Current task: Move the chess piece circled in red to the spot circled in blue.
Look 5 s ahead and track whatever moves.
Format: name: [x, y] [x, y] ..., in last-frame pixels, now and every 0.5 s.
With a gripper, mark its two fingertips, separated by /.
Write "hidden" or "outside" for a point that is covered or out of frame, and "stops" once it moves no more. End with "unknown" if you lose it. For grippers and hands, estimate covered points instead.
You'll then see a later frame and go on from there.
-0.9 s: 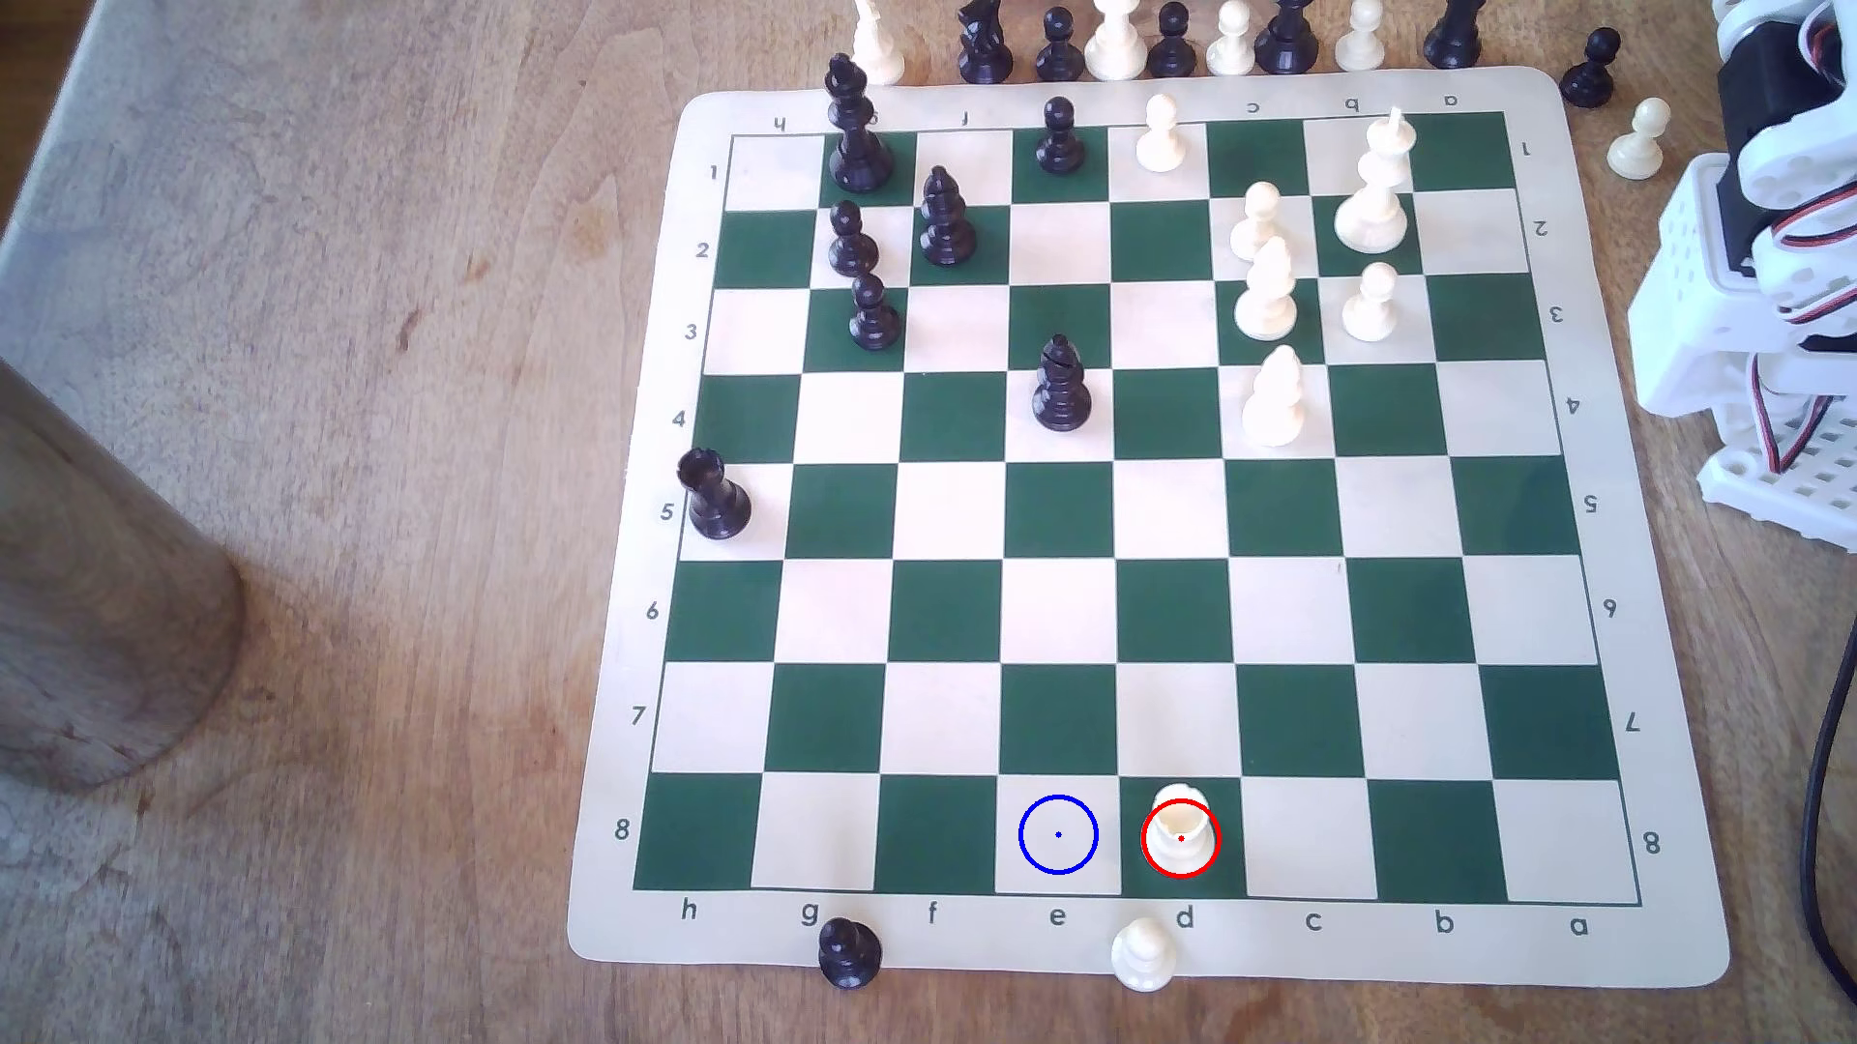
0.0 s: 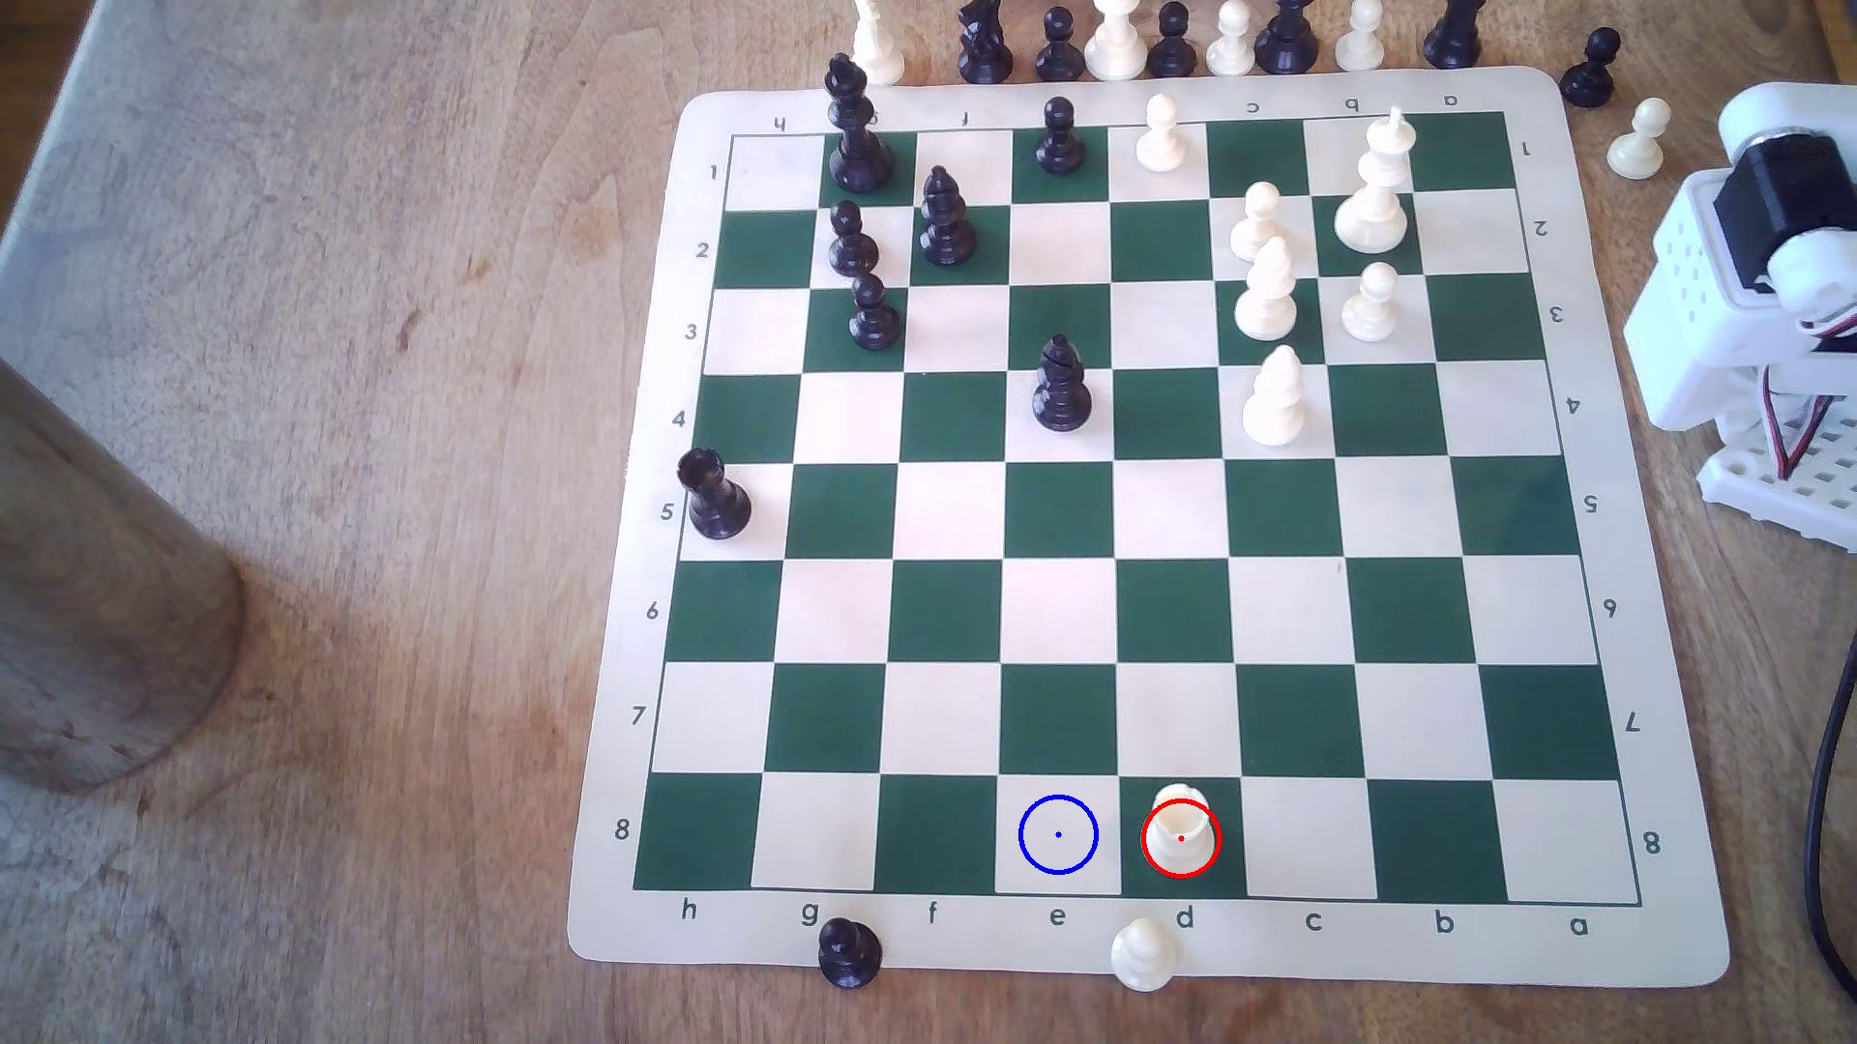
white rook: [1181, 827] [1181, 827] [1181, 827] [1181, 827] [1181, 827] [1181, 827] [1181, 827] [1181, 827] [1157, 811] [1118, 785] [1088, 788]
gripper: outside outside [1321, 468]/[1341, 496] [1306, 626]/[1361, 702] [1253, 677]/[1299, 746] [1222, 747]/[1265, 813] [1164, 798]/[1205, 864] [1152, 817]/[1187, 876] [1147, 820]/[1158, 838] [1122, 802]/[1133, 822] [1016, 780]/[1023, 800]

